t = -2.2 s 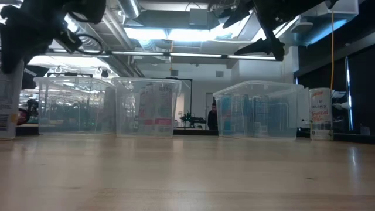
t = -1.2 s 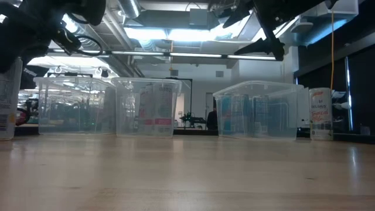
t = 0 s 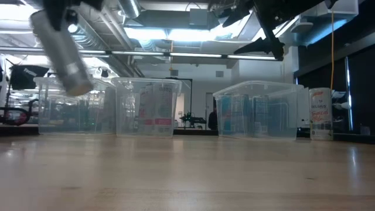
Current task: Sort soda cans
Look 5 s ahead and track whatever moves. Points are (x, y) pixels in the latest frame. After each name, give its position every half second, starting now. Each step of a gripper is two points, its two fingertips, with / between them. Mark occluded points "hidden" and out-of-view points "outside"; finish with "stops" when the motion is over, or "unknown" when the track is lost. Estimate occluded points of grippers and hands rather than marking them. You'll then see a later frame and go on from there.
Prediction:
white slim soda can: (62, 52) (85, 49) (97, 58) (93, 83) (96, 98) (101, 103) (104, 106) stops
robot's left gripper: (63, 43)/(59, 32) (97, 27)/(100, 21) (87, 45)/(94, 45) (90, 71)/(95, 72) (92, 88)/(94, 89) (101, 93)/(103, 94) (108, 96)/(111, 98) (103, 97)/(105, 100) (109, 84)/(114, 86) (114, 54)/(119, 53) (135, 30)/(133, 21)

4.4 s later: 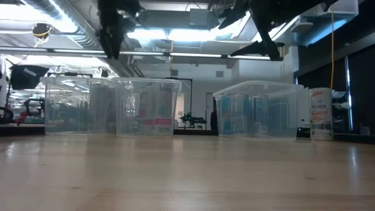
robot's left gripper: (111, 59)/(117, 60) (130, 34)/(127, 26) (130, 33)/(128, 19) (84, 21)/outside (15, 31)/outside outside outside outside outside outside outside

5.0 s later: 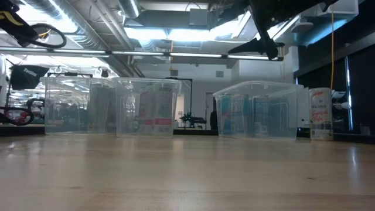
white slim soda can: hidden hidden hidden (101, 37) (103, 53) (99, 62) (89, 75) (85, 92) (94, 104) (98, 106) (98, 106)
robot's left gripper: outside outside (52, 32)/(49, 20) (90, 29)/(96, 24) (93, 52)/(100, 51) (91, 52)/(98, 50) (81, 64)/(86, 63) (79, 80)/(83, 80) (87, 95)/(90, 95) (92, 91)/(95, 92) (102, 63)/(106, 62)

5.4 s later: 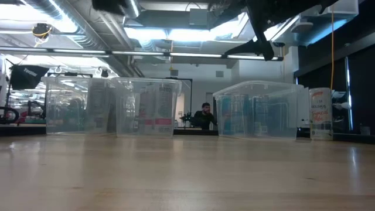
white and orange Celsius can: (321, 114) (321, 114) (321, 114) (321, 114) (321, 114) (321, 114) (320, 114) (320, 114) (310, 101) (301, 88) (291, 75)
robot's left gripper: (126, 17)/(128, 9) (141, 20)/(138, 10) (142, 39)/(138, 32) (141, 40)/(137, 33) (140, 44)/(135, 38) stops
robot's right gripper: (224, 54)/(214, 28) (230, 48)/(221, 25) (266, 57)/(256, 45) (306, 73)/(295, 67) (318, 84)/(306, 82) (323, 87)/(309, 86) (327, 91)/(313, 91) (329, 99)/(314, 100) (328, 100)/(316, 101) (325, 86)/(313, 87) (300, 67)/(292, 64)

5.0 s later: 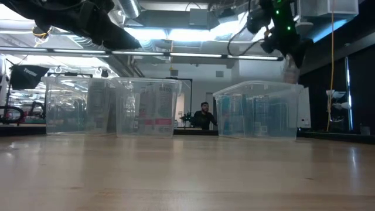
white and orange Celsius can: (291, 75) (253, 55) (221, 38) (210, 58) (204, 86) (198, 99) (192, 102) (185, 101) (178, 101) stops
robot's left gripper: (139, 46)/(134, 39) (139, 46)/(134, 39) (139, 46)/(134, 40) (139, 45)/(133, 37) (139, 44)/(133, 37) (139, 44)/(133, 37) (139, 45)/(133, 38) (139, 45)/(133, 38) (139, 45)/(133, 38) (138, 47)/(132, 40) (147, 38)/(138, 26)
robot's right gripper: (300, 67)/(292, 64) (269, 49)/(262, 43) (235, 31)/(223, 22) (215, 49)/(196, 40) (217, 82)/(194, 77) (213, 83)/(188, 77) (209, 90)/(183, 83) (204, 91)/(175, 81) (197, 87)/(166, 75) (196, 58)/(166, 44) (231, 48)/(205, 37)

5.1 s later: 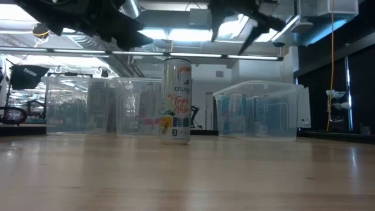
white and orange Celsius can: (176, 101) (176, 101) (176, 101) (177, 101) (174, 85) (145, 43) (112, 44) (89, 58) (76, 75) (73, 86) (72, 94)
robot's left gripper: (153, 39)/(143, 27) (182, 58)/(179, 46) (185, 64)/(181, 52) (187, 78)/(184, 69) (183, 71)/(181, 63) (150, 11)/(153, 3) (109, 28)/(120, 28) (93, 38)/(105, 41) (82, 56)/(95, 58) (77, 72)/(90, 75) (75, 78)/(89, 81)
robot's right gripper: (237, 54)/(211, 41) (248, 84)/(230, 64) (250, 92)/(232, 72) (249, 92)/(231, 72) (249, 92)/(231, 71) (248, 91)/(230, 71) (248, 91)/(230, 71) (248, 94)/(230, 73) (246, 93)/(228, 72) stops

